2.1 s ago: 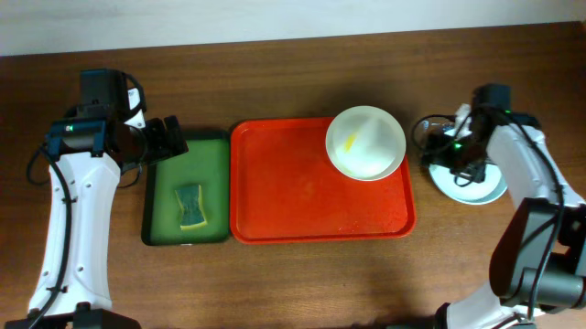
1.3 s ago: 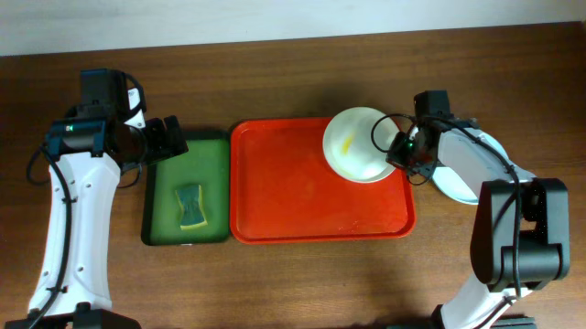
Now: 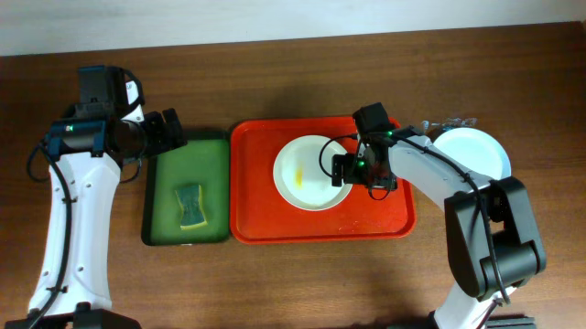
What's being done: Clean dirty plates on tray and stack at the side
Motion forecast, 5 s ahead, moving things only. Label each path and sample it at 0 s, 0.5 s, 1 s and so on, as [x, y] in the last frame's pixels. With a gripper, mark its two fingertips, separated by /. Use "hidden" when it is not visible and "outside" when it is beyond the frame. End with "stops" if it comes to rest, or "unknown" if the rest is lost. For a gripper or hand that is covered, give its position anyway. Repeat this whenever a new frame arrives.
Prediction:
white plate: [313, 173] [313, 173] [313, 173] [306, 172] [309, 175] [309, 176] [309, 178] [299, 182] [290, 184] stops
green and yellow sponge: [190, 207] [190, 207] [190, 207] [190, 207] [190, 207] [191, 208] [193, 189] [222, 163] [264, 170] [270, 173] [275, 176]
robot's left gripper: [134, 148]/[180, 131] [134, 148]/[180, 131] [143, 184]/[189, 166] [166, 205]/[197, 192] [183, 204]/[205, 199] [185, 210]/[197, 207] [183, 167]/[183, 167] [221, 158]/[221, 158] [268, 176]/[268, 176] [281, 168]/[281, 168] [288, 168]/[288, 168]
robot's right gripper: [334, 181]/[373, 184] [334, 181]/[373, 184] [333, 178]/[371, 181] [341, 173]/[350, 174] [349, 177]/[350, 177] [350, 178]/[350, 178] [351, 182]/[355, 182] [338, 185]/[338, 185] [328, 187]/[328, 187] stops

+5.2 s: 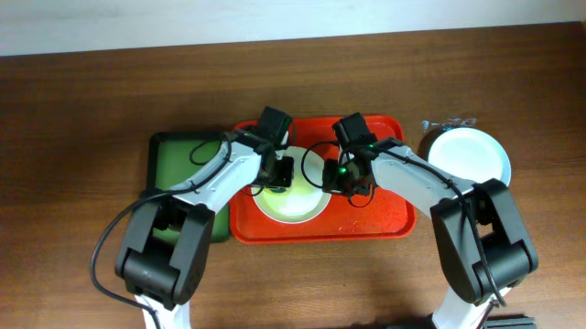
white plate: [291, 185] [291, 185] [291, 185] [291, 185] [291, 185] [291, 185] [291, 185] [287, 185] [419, 160] [323, 156] [203, 152]
green and yellow sponge: [277, 177] [195, 179] [199, 198] stops
robot's left gripper: [280, 180]/[280, 180] [196, 176]/[196, 176] [126, 146]/[176, 132] [110, 152]/[161, 137] [110, 152]/[161, 137] [110, 152]/[161, 137] [103, 152]/[156, 138] [127, 138]/[176, 123] [128, 137]/[177, 121] [124, 134]/[173, 119] [56, 204]/[106, 166]
robot's right gripper: [329, 189]/[330, 189] [329, 189]/[330, 189] [328, 188]/[332, 189] [318, 187]/[339, 191] [308, 183]/[345, 189] [308, 183]/[345, 189] [306, 177]/[342, 183] [313, 186]/[332, 189] [470, 161]/[470, 162] [362, 140]/[362, 140] [229, 139]/[230, 139]

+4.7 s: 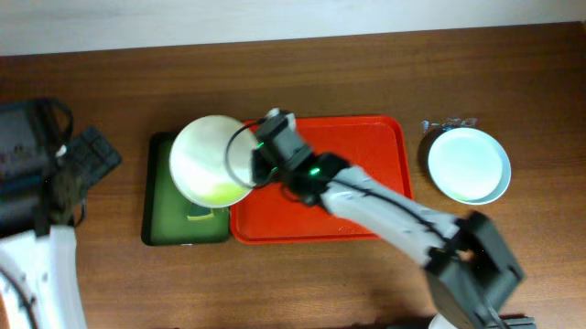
white plate: [214, 162] [195, 145] [223, 167] [239, 166] [250, 168] [282, 172] [365, 143] [418, 148] [460, 162] [468, 164] [468, 164]
robot's left gripper: [54, 182]/[103, 146] [56, 204]/[106, 166] [60, 202]/[109, 164] [69, 199]/[116, 161] [158, 170]/[201, 156] [158, 170]/[201, 155] [171, 163]/[215, 156] stops
robot's right gripper: [262, 157]/[262, 157] [216, 122]/[216, 121] [271, 127]/[298, 124] [276, 160]/[276, 160] [278, 160]/[299, 157] [317, 165]/[318, 165] [372, 156]/[372, 156] [523, 188]/[523, 188] [491, 173]/[525, 195] [381, 167]/[418, 167] [460, 285]/[532, 244]

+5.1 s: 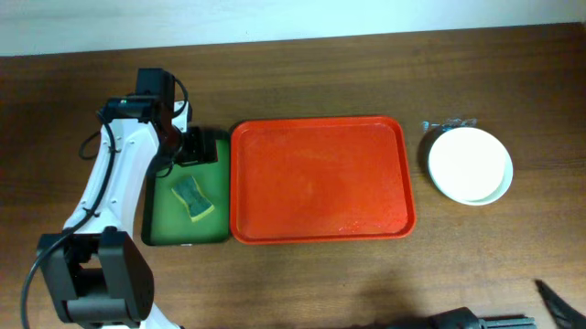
robot's left gripper: [171, 163]/[215, 156] [171, 163]/[215, 156] [171, 163]/[215, 156] [171, 163]/[215, 156] [166, 163]/[210, 156] [65, 152]/[144, 152] [81, 220]/[159, 232] [166, 210]/[213, 213] stops
robot's right gripper: [460, 318]/[530, 277] [369, 216]/[411, 191] stops

